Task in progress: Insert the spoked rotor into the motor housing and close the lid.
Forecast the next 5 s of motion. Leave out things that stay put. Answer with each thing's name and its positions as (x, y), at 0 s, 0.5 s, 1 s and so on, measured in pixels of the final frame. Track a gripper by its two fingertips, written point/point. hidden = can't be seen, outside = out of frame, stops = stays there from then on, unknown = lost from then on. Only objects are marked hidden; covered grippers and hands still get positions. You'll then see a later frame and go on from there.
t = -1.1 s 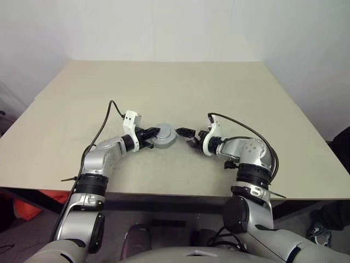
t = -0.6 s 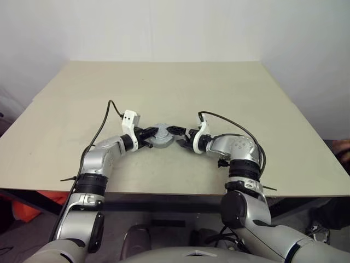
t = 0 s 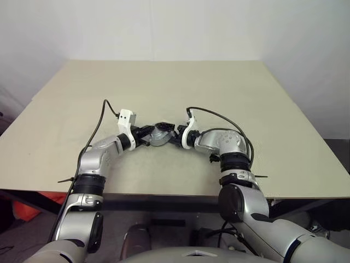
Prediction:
gray round motor housing: (160, 134) (158, 133) (163, 124) (159, 89) (148, 93) (145, 99) (146, 100) (144, 105) (110, 116) (100, 123) (109, 121)
left gripper: (155, 127)/(153, 138) (154, 126)/(151, 138) (133, 105)/(131, 117) (121, 99)/(120, 110) (126, 89)/(130, 102) (138, 85)/(141, 104) (139, 91)/(140, 104) (139, 96)/(139, 108) (103, 107)/(106, 118) (81, 102)/(81, 117) (113, 96)/(97, 98)
right gripper: (155, 125)/(165, 139) (157, 128)/(164, 136) (164, 118)/(168, 128) (161, 83)/(165, 97) (150, 87)/(155, 101) (147, 93)/(152, 105) (147, 94)/(153, 106) (148, 92)/(158, 107) (151, 94)/(161, 107) (151, 97)/(162, 110) (163, 108)/(179, 102)

